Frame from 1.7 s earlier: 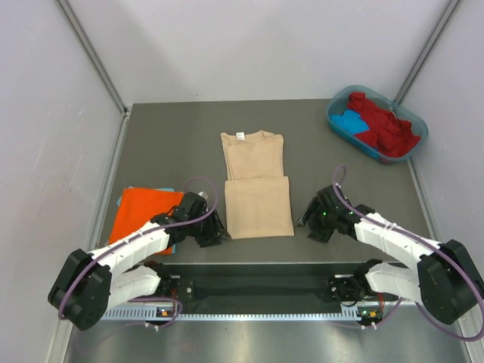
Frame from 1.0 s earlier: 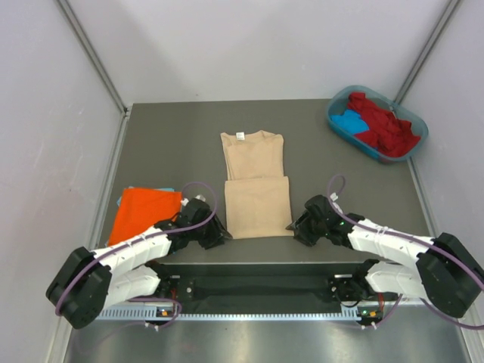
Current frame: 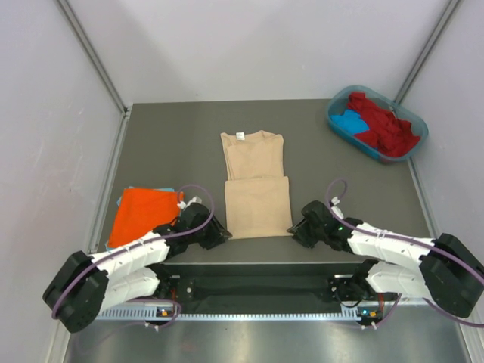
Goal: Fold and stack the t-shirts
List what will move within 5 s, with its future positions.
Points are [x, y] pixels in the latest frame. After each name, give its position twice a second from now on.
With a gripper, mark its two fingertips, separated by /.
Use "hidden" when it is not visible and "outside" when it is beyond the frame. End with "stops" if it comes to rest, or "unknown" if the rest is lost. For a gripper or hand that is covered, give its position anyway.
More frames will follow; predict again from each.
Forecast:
tan t-shirt: [257, 186] [257, 186] [257, 187] [259, 190] [259, 195] [259, 195] [259, 195] [259, 198] [260, 199] [258, 187] [257, 178]
robot's left gripper: [225, 240]/[231, 235] [226, 239]/[231, 235] [228, 237]/[229, 236] [230, 241]/[230, 241] [231, 258]/[236, 256] [229, 253]/[235, 249] [233, 249]/[235, 247] [234, 253]/[234, 253] [235, 249]/[235, 249] [236, 218]/[236, 218] [228, 189]/[228, 189]
robot's right gripper: [290, 230]/[294, 235] [292, 231]/[294, 234] [293, 232]/[293, 232] [298, 235]/[298, 235] [297, 242]/[297, 242] [297, 242]/[297, 242] [296, 242]/[296, 242] [299, 246]/[299, 246] [301, 240]/[301, 240] [298, 211]/[298, 211] [297, 179]/[297, 179]

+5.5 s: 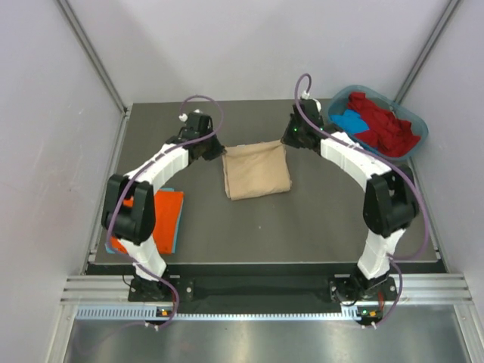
robot's left gripper: [225, 152]/[225, 152] [226, 147]/[226, 147] [221, 136]/[226, 133] [234, 145]/[239, 142] [236, 141]/[241, 139] [226, 133]/[232, 130] [228, 149]/[234, 146] [229, 143]/[234, 139] [214, 147]/[220, 143] [224, 176]/[231, 172] [229, 175]/[234, 173]
robot's right gripper: [284, 141]/[284, 141] [278, 140]/[278, 140] [275, 142]/[289, 145] [273, 171]/[285, 170] [278, 178]/[282, 178] [279, 152]/[293, 152] [274, 152]/[285, 153] [272, 151]/[274, 151] [275, 149]/[285, 152] [276, 167]/[283, 168] [279, 171]/[282, 172]

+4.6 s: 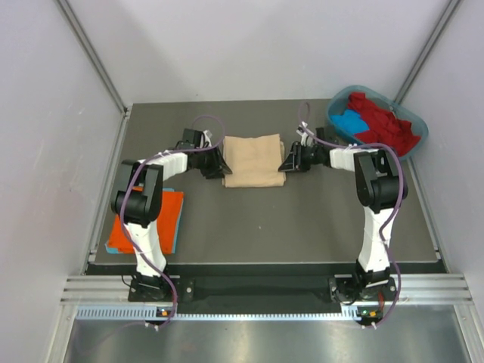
robot's left gripper: [225, 176]/[231, 172] [229, 175]/[235, 173] [224, 181]/[230, 178] [222, 183]/[228, 180] [218, 162]/[228, 158] [219, 153]/[228, 148] [221, 147]/[229, 142] [216, 150]/[225, 146] [210, 147]/[219, 143] [215, 146]/[221, 142] [220, 148]/[220, 148]
robot's right gripper: [279, 170]/[282, 171] [278, 170]/[284, 172] [279, 176]/[285, 177] [282, 180]/[285, 181] [277, 156]/[288, 158] [273, 146]/[280, 147] [271, 143]/[274, 143] [267, 135]/[274, 137] [286, 144]/[299, 150] [289, 158]/[301, 166] [285, 166]/[291, 168]

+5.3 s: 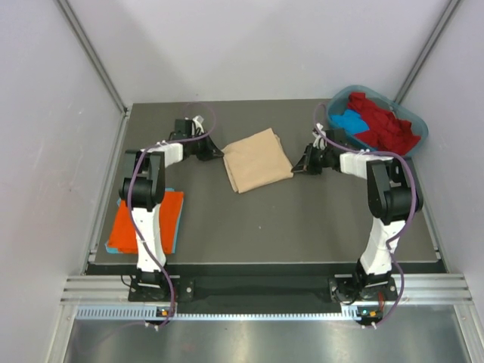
tan t-shirt: [257, 161] [263, 166] [263, 166] [263, 166] [263, 166] [263, 166] [259, 168] [241, 175] [211, 186] [181, 200] [169, 208]
robot's left gripper: [224, 155]/[224, 155] [221, 173]/[230, 167] [226, 161]/[236, 155] [221, 155]/[232, 150] [223, 154]/[235, 149] [225, 155]/[236, 151] [229, 160]/[229, 160] [207, 169]/[207, 169] [179, 174]/[179, 174] [152, 181]/[152, 181] [133, 192]/[133, 192]
robot's right gripper: [293, 171]/[293, 171] [302, 177]/[303, 178] [305, 173]/[310, 174] [306, 171]/[311, 172] [310, 168]/[315, 170] [310, 166]/[315, 168] [310, 165]/[316, 167] [293, 170]/[298, 171] [285, 178]/[291, 180] stops

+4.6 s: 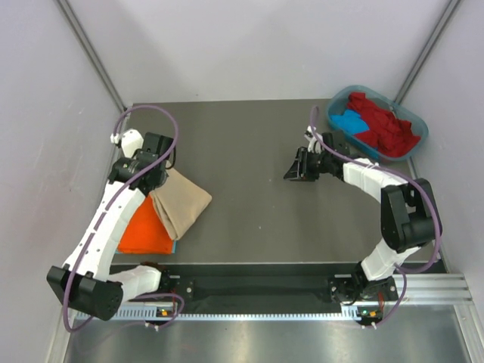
tan t-shirt: [178, 202] [167, 209] [165, 213] [164, 215] [161, 216] [157, 222] [155, 223] stops
robot's left gripper: [149, 181]/[149, 181] [131, 195]/[131, 195] [128, 213]/[128, 213] [131, 214]/[131, 214] [113, 224]/[113, 224] [118, 239]/[118, 239] [112, 244]/[112, 244] [107, 243]/[107, 243] [108, 254]/[107, 245] [104, 219]/[106, 204] [122, 245]/[124, 230]

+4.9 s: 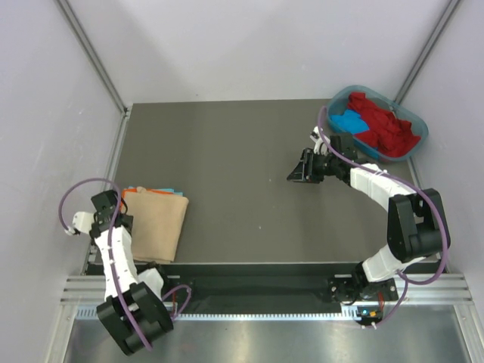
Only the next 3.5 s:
robot's left gripper: [123, 242]/[125, 228] [110, 246]/[111, 231] [127, 198]/[133, 188] [122, 220]/[122, 220] [112, 240]/[112, 240] [115, 259]/[115, 259] [114, 206]/[117, 196] [206, 186]/[227, 182]
robot's right gripper: [287, 179]/[293, 180] [288, 180]/[294, 181] [286, 179]/[299, 180] [286, 184]/[300, 186] [282, 177]/[297, 179] [281, 177]/[296, 179] [284, 174]/[303, 175] [297, 179]/[319, 179]

